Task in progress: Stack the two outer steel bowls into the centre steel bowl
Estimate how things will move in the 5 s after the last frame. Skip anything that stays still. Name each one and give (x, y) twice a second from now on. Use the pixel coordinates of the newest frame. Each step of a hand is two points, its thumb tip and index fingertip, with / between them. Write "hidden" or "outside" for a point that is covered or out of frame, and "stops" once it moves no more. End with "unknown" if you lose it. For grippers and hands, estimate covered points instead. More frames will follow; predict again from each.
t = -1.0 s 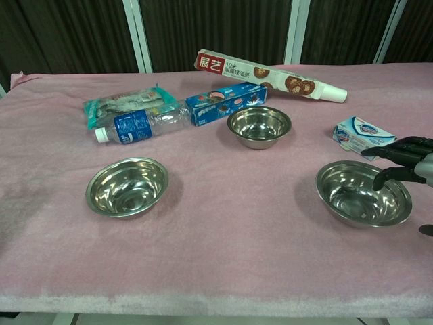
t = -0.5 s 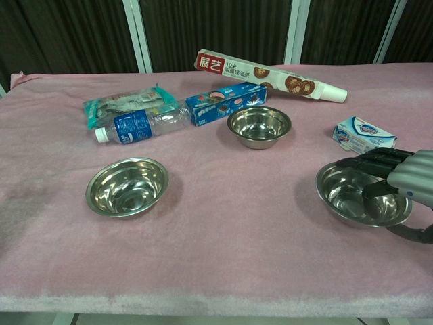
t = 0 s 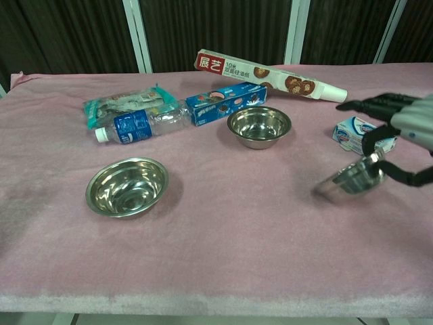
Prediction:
steel bowl: (350, 178) (295, 62) (266, 107) (258, 126) stops
steel bowl: (127, 188) (127, 188) (127, 188) (127, 188) (127, 188) (127, 188) (127, 188) (158, 176) (202, 88) (250, 91) (258, 123)
right robot hand: (375, 164)/(367, 153) (308, 52)/(303, 40) (281, 106)/(268, 88) (327, 134)/(301, 82) (404, 136)/(376, 56) outside outside outside outside outside outside
left robot hand: outside outside outside outside outside (98, 219)/(132, 158) (119, 227)/(141, 198) (129, 188)/(133, 179) (177, 95)/(177, 84) (234, 93)/(234, 84) (242, 127)/(246, 110)

